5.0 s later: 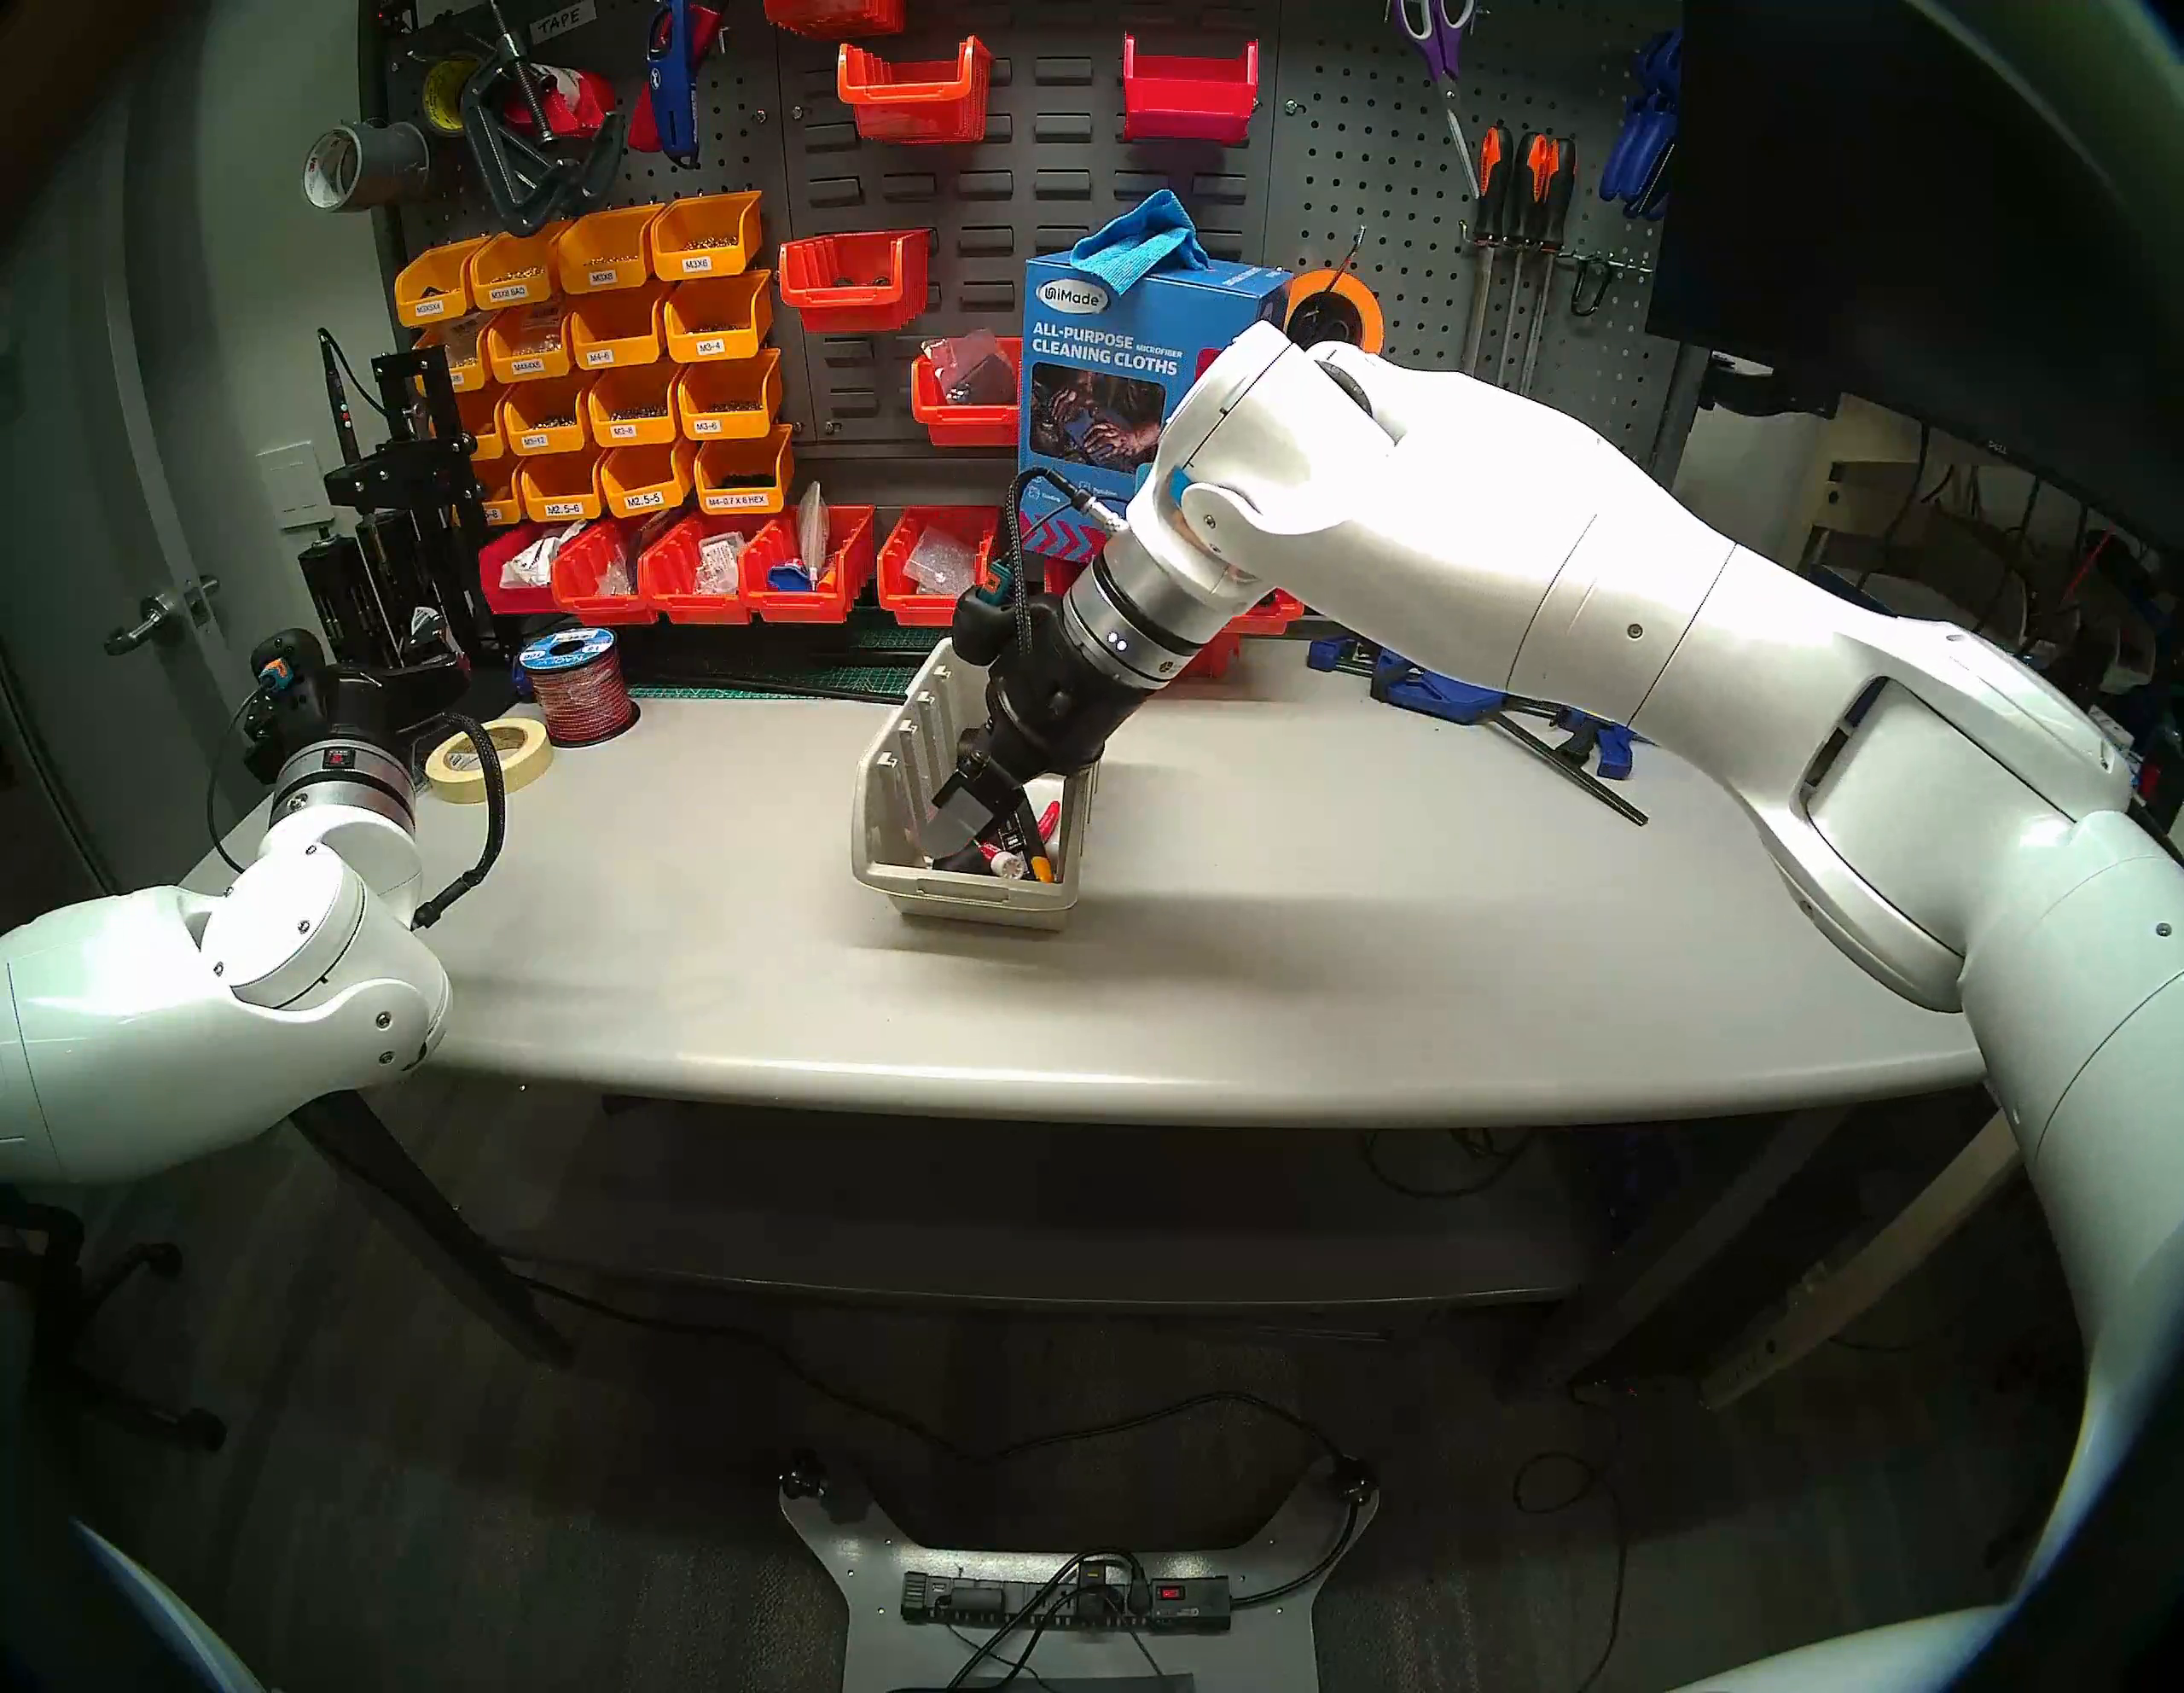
grey storage bin: [986, 782] [1003, 785] [1031, 788] [1043, 780] [1055, 771] stops
red marker: [983, 846] [1003, 850] [1027, 846] [1039, 837] [1051, 827] stops
robot's right gripper: [1013, 760]/[970, 816] [1043, 793]/[1005, 857] [1067, 799]/[1031, 865] [1086, 788]/[1049, 852] [1086, 739]/[1049, 805] [1047, 688]/[1010, 756] [1095, 733]/[1073, 801] [1147, 721]/[1138, 785] [1152, 693]/[1152, 756] [1117, 714]/[1121, 775] [1089, 733]/[1095, 794]

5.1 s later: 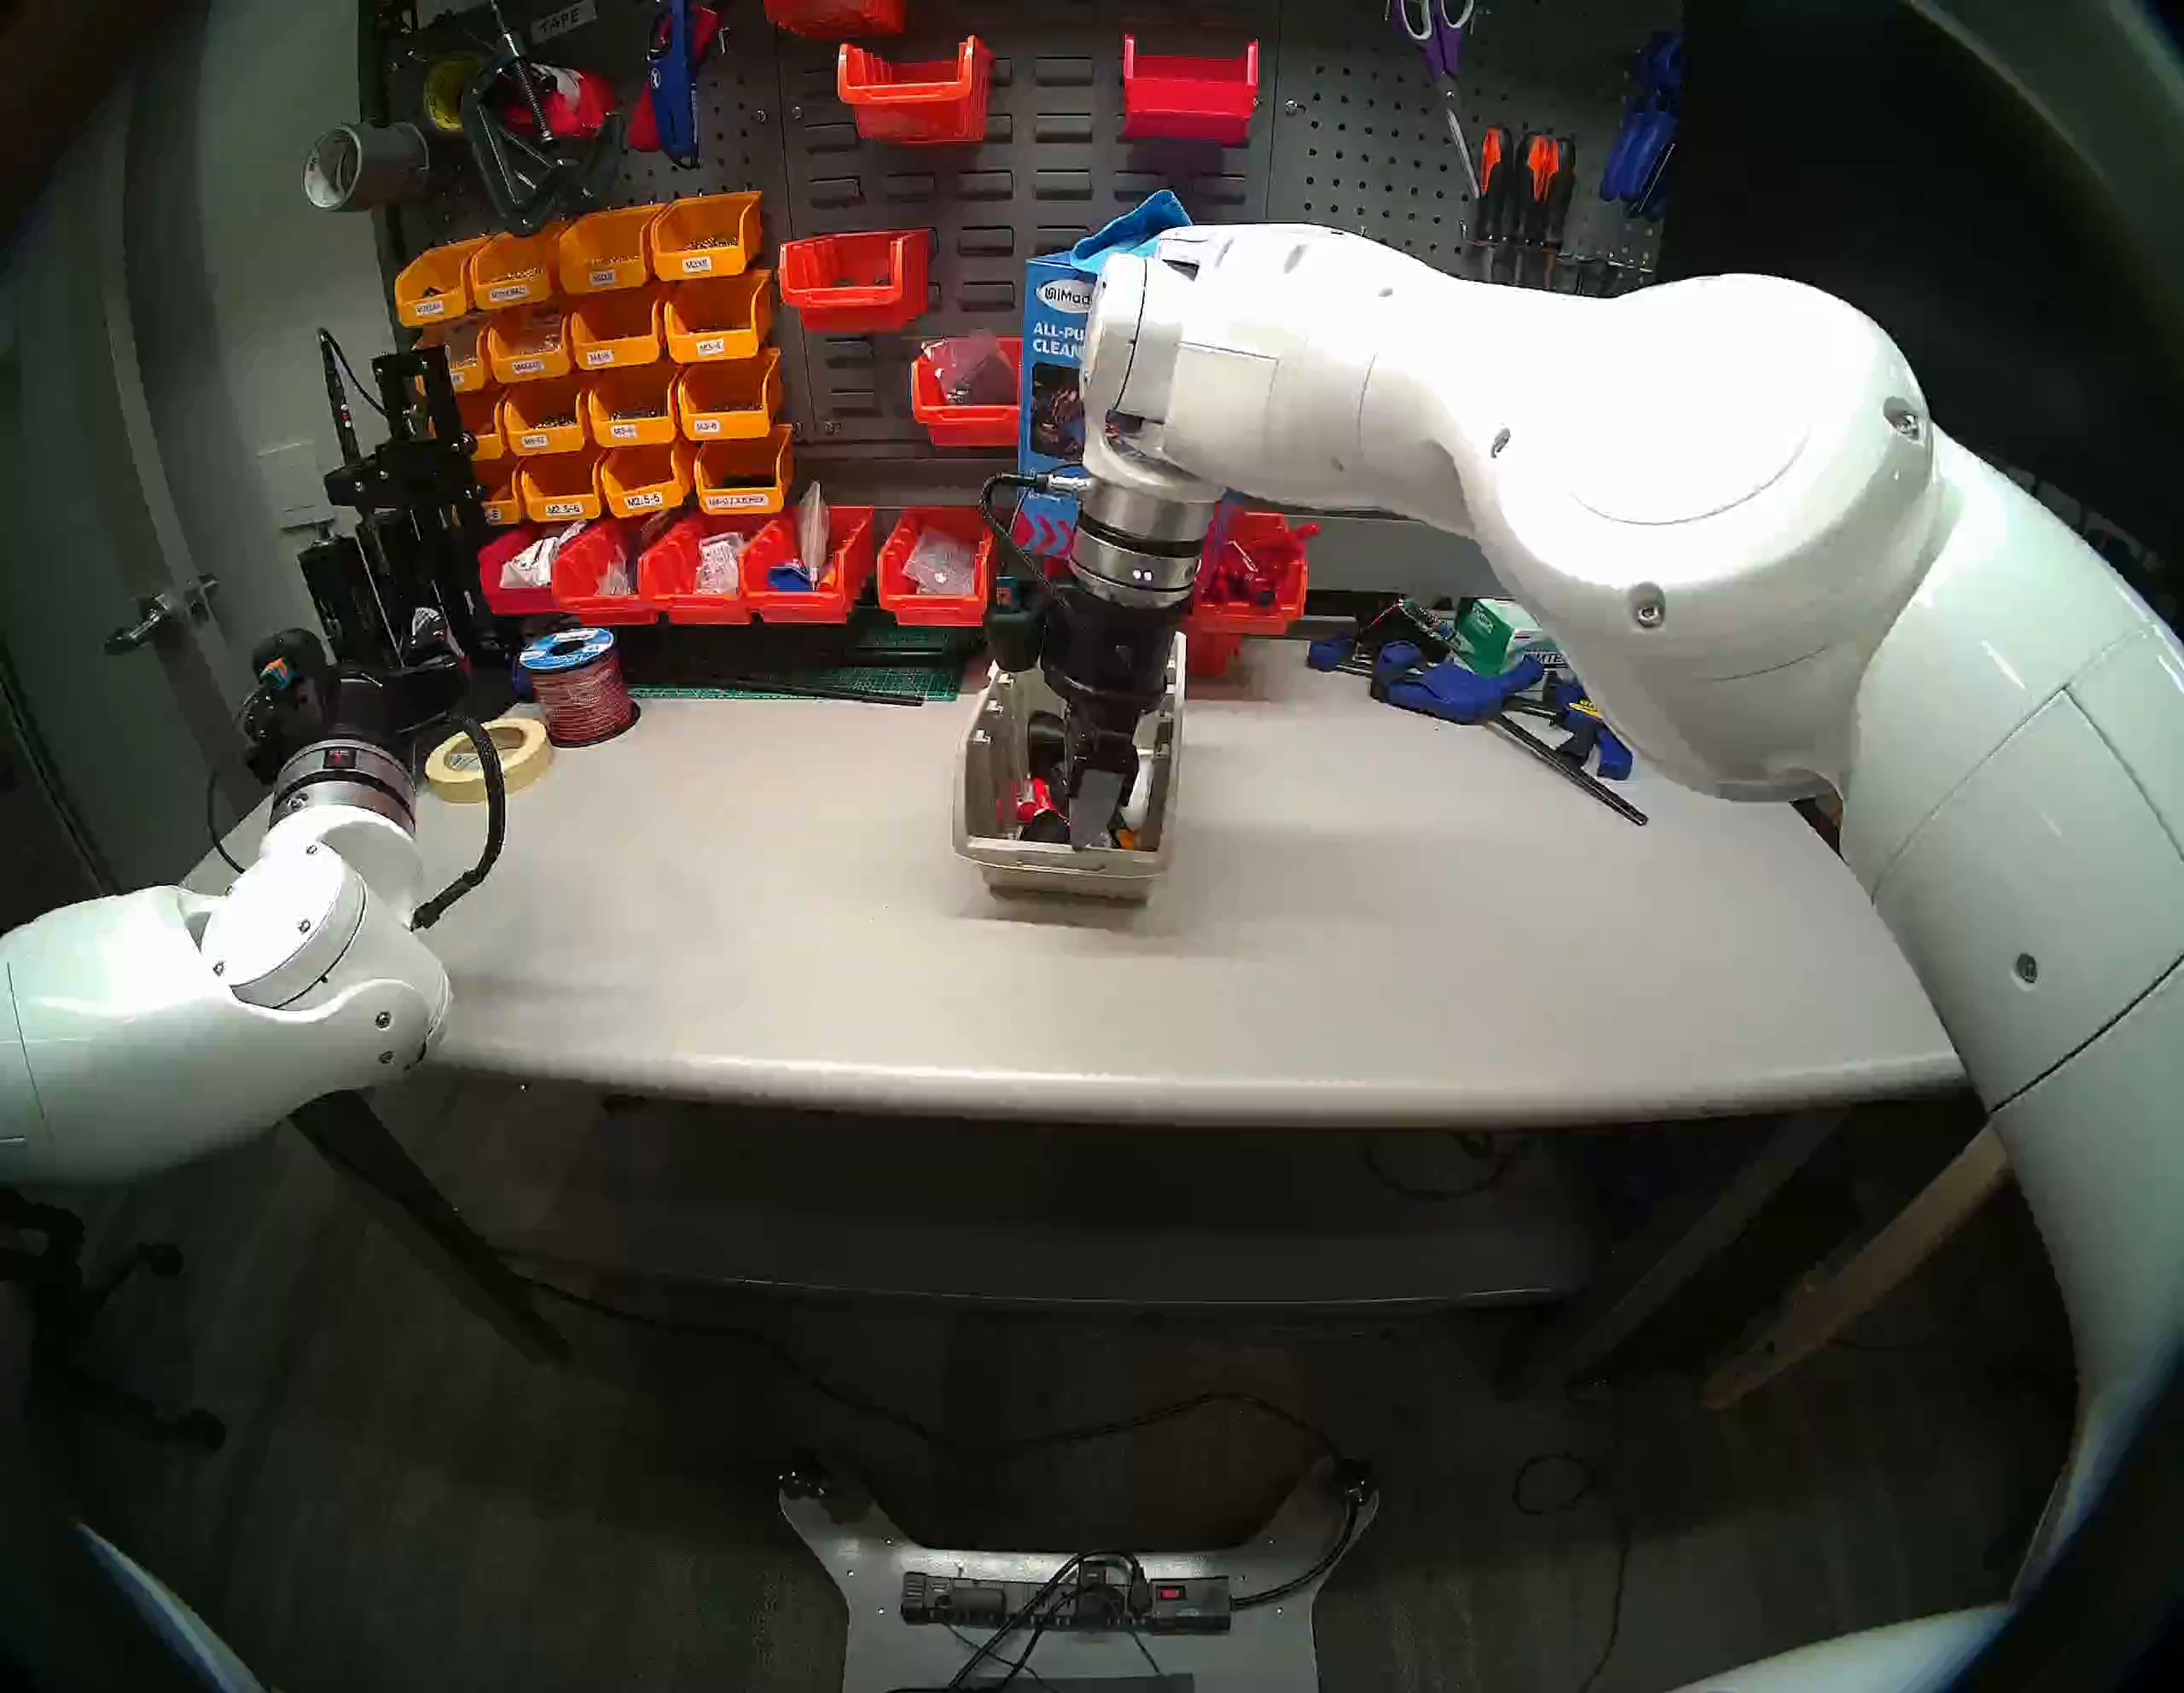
grey storage bin: [1068, 765] [1068, 765] [1067, 768] [1065, 771] [1065, 771] [1065, 771] [1060, 764] [1044, 765] [1029, 767] stops
red marker: [1061, 819] [1061, 819] [1060, 821] [1058, 822] [1058, 823] [1058, 823] [1053, 815] [1041, 808] [1022, 789] [1003, 763] [983, 736]
robot's right gripper: [1086, 731]/[1093, 792] [1089, 739]/[1096, 801] [1089, 748]/[1099, 811] [1080, 762]/[1094, 826] [1077, 765]/[1097, 830] [1065, 767]/[1094, 833] [1061, 783]/[1089, 838] [1061, 790]/[1082, 829] [1060, 804]/[1063, 811] [1051, 767]/[1053, 772] [1040, 704]/[1041, 707]

